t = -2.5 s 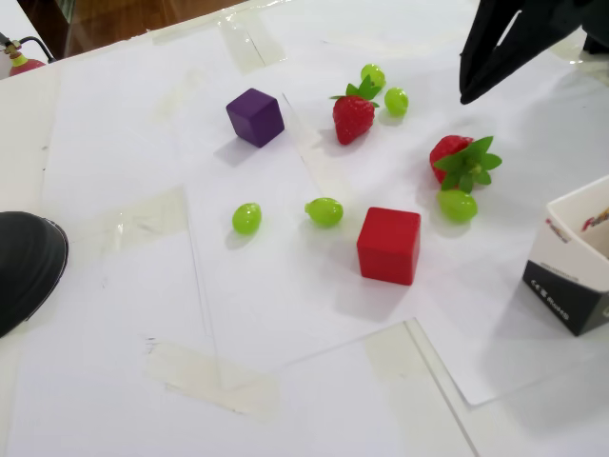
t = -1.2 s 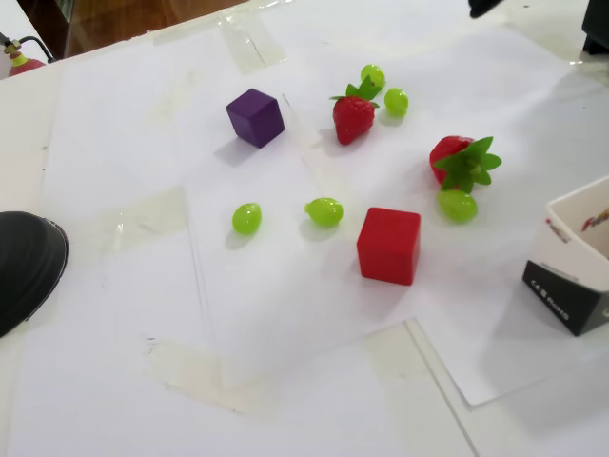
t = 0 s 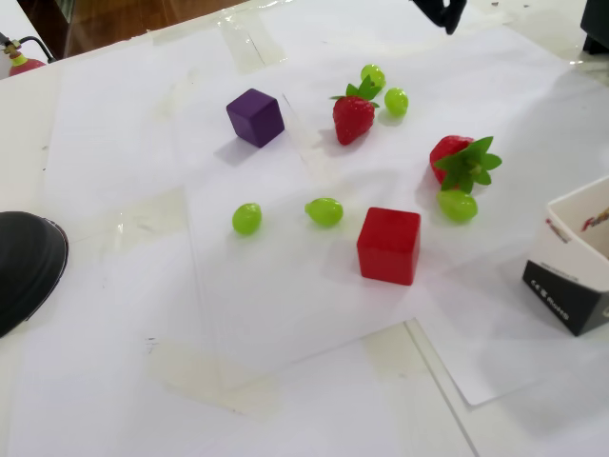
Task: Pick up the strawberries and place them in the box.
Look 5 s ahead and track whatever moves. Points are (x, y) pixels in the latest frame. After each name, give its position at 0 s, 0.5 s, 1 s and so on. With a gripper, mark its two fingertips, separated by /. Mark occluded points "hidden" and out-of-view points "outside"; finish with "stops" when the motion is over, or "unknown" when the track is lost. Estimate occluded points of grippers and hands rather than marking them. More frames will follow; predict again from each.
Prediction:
red strawberry with green leaves: (354, 114) (354, 114) (354, 114) (354, 114) (354, 114) (354, 114) (355, 114) (361, 110) (370, 82) (378, 54) (414, 36)
black robot gripper: (442, 26)/(450, 33) (385, 52)/(415, 61) (337, 76)/(383, 86) (319, 87)/(368, 100) (315, 97)/(366, 113) (326, 104)/(376, 122) (322, 114)/(375, 135) (330, 118)/(379, 136) (336, 97)/(391, 111) (342, 75)/(402, 86) (374, 64)/(439, 72)

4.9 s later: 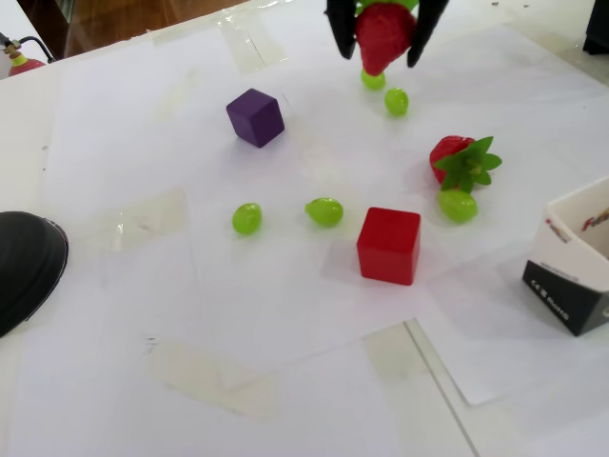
red strawberry with green leaves: (384, 31) (533, 52) (600, 88) (605, 153) (603, 214) (604, 211) (602, 212) (596, 218) stops
black robot gripper: (347, 58)/(411, 66) (483, 86)/(552, 95) (560, 121)/(607, 129) (581, 164)/(607, 175) (577, 198)/(607, 216) (549, 178)/(607, 209) (535, 154)/(607, 183) (529, 146)/(607, 171) (537, 103)/(607, 118) (494, 94)/(566, 105) (431, 131)/(513, 148)

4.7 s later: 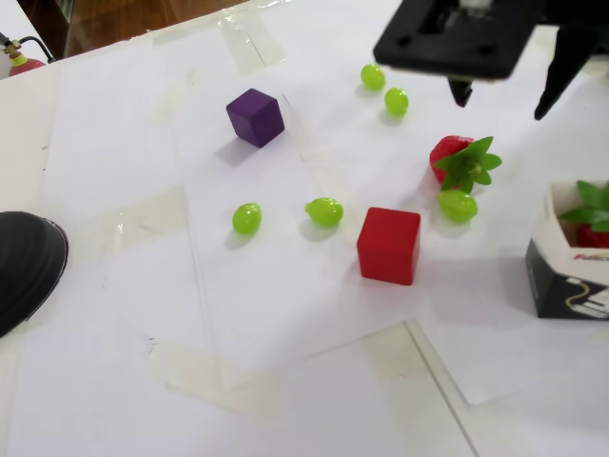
red strawberry with green leaves: (461, 163) (461, 163) (461, 163) (461, 163) (462, 162) (465, 139) (468, 100) (532, 76) hidden hidden hidden
black robot gripper: (462, 106)/(538, 118) (416, 144)/(501, 163) (403, 160)/(484, 181) (416, 163)/(486, 185) (423, 168)/(479, 188) (429, 151)/(482, 166) (430, 118)/(490, 127) (480, 102)/(560, 109) (537, 134)/(590, 142) (594, 177)/(606, 186) (597, 209)/(607, 219)

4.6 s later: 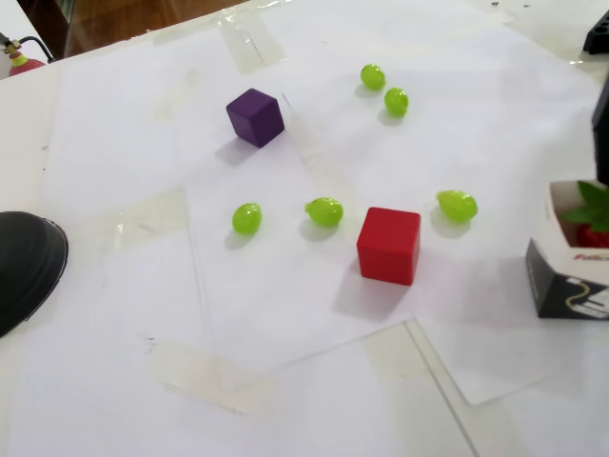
red strawberry with green leaves: (594, 221) (601, 218) (605, 219) (606, 225) (606, 231) stops
black and white cardboard box: (580, 250) (579, 243) (580, 241) (585, 247) (589, 253) stops
black robot gripper: (605, 186)/(607, 195) (594, 215)/(607, 225) (588, 233)/(607, 243) outside outside outside outside (467, 37)/(472, 48) (462, 49)/(464, 56) (456, 68)/(459, 74) (458, 84)/(461, 89)

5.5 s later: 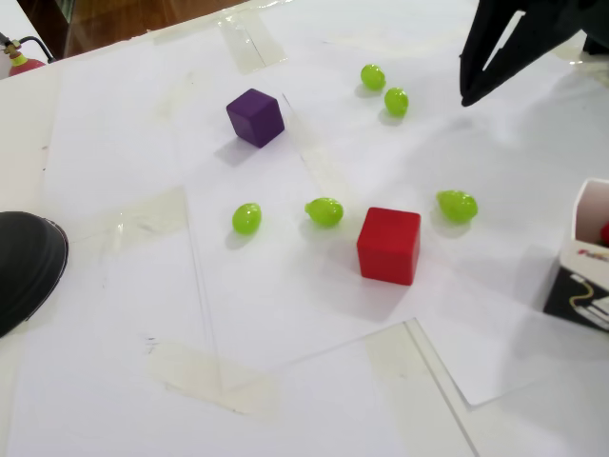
black robot gripper: (462, 99)/(465, 105) (471, 103)/(474, 109) (473, 105)/(476, 110) (463, 100)/(466, 106) (464, 98)/(467, 104) (486, 111)/(490, 117) (505, 113)/(509, 118) (515, 111)/(519, 116) stops

